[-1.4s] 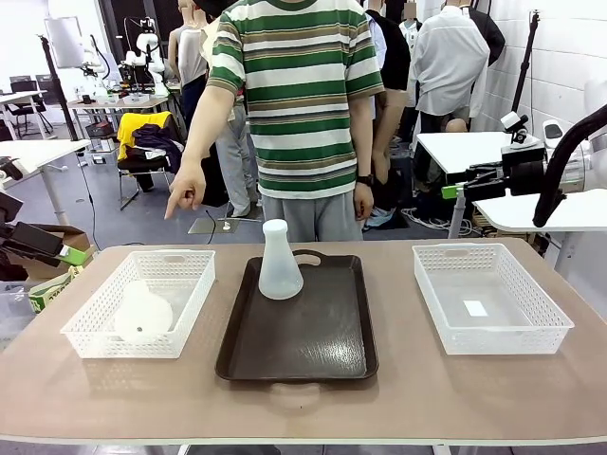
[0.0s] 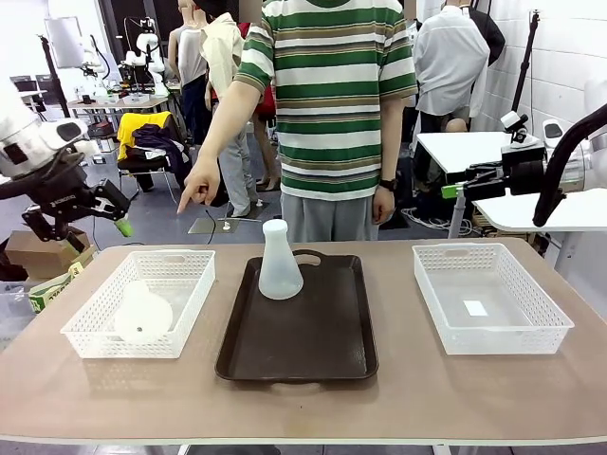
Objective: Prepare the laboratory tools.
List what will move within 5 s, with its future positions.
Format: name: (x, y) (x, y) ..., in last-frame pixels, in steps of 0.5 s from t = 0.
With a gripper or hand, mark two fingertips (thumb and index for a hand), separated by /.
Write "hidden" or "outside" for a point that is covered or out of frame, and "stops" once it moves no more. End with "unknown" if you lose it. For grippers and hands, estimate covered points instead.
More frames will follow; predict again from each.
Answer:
hand on the left: (197, 200)/(178, 213) (198, 200)/(179, 214) (198, 201)/(179, 214) (199, 202)/(180, 215) (221, 206)/(207, 216) (258, 213)/(251, 217) (279, 217)/(272, 222) stops
robot's left gripper: (128, 234)/(83, 249) (129, 236)/(81, 248) (133, 253)/(83, 266) (151, 265)/(104, 276) (152, 274)/(107, 287) (153, 284)/(110, 298) (158, 286)/(117, 302) (158, 286)/(117, 302) (158, 286)/(118, 303) (154, 290)/(119, 304) (148, 296)/(126, 306)

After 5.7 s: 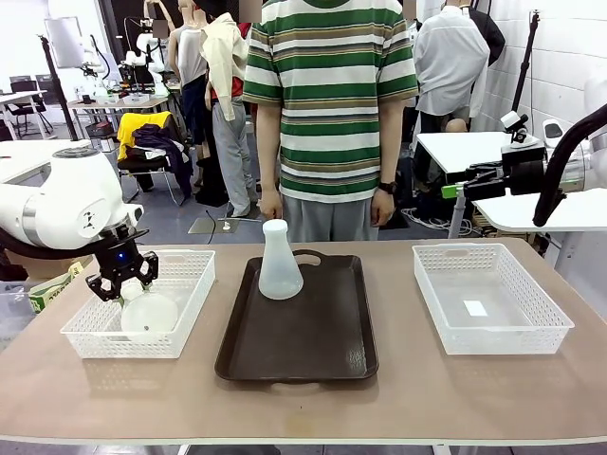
large translucent plastic conical flask: (147, 312) (147, 312) (147, 312) (147, 312) (147, 312) (147, 312) (147, 312) (139, 288) (142, 233) (151, 213) (161, 214)
hand on the left: (279, 217)/(272, 222) (278, 217)/(271, 222) (277, 216)/(270, 221) (274, 215)/(267, 221) (262, 217)/(256, 222) (250, 218)/(245, 224) (255, 218)/(250, 224) (272, 216)/(266, 222) (274, 215)/(267, 221) (276, 215)/(269, 221) (279, 216)/(272, 221)
hand on the right: (373, 220)/(375, 227) (372, 220)/(373, 227) (355, 187)/(354, 193) (340, 164)/(339, 171) (331, 184)/(336, 195) (322, 204)/(333, 219) (322, 203)/(331, 218) (328, 200)/(334, 216) (333, 201)/(339, 216) (336, 201)/(342, 217) (339, 202)/(346, 219)
robot's left gripper: (147, 296)/(125, 306) (147, 296)/(125, 306) (147, 296)/(125, 306) (147, 296)/(125, 306) (147, 296)/(125, 306) (147, 296)/(125, 306) (147, 296)/(125, 306) (145, 269)/(123, 277) (156, 193)/(134, 197) (191, 175)/(177, 175) (191, 181)/(184, 182)

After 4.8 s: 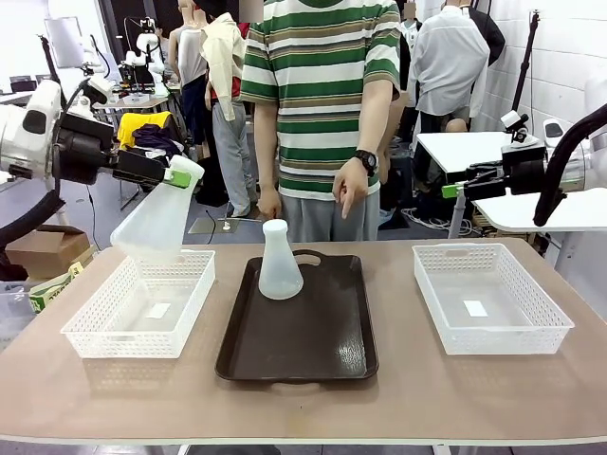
large translucent plastic conical flask: (159, 214) (174, 219) (234, 248) (288, 274) (298, 279) (302, 290) (302, 298) (300, 302) (298, 307) stops
hand on the right: (338, 202)/(344, 218) (341, 204)/(348, 220) (351, 209)/(356, 221) (368, 213)/(371, 219) (376, 213)/(378, 220) (374, 216)/(376, 222) stops
robot's left gripper: (190, 182)/(184, 184) (196, 184)/(190, 185) (263, 223)/(261, 217) (312, 250)/(309, 238) (315, 250)/(314, 238) (317, 269)/(316, 256) (316, 273)/(313, 260) (314, 278)/(311, 265) (312, 286)/(308, 270) (301, 298)/(297, 273) (289, 301)/(287, 277)

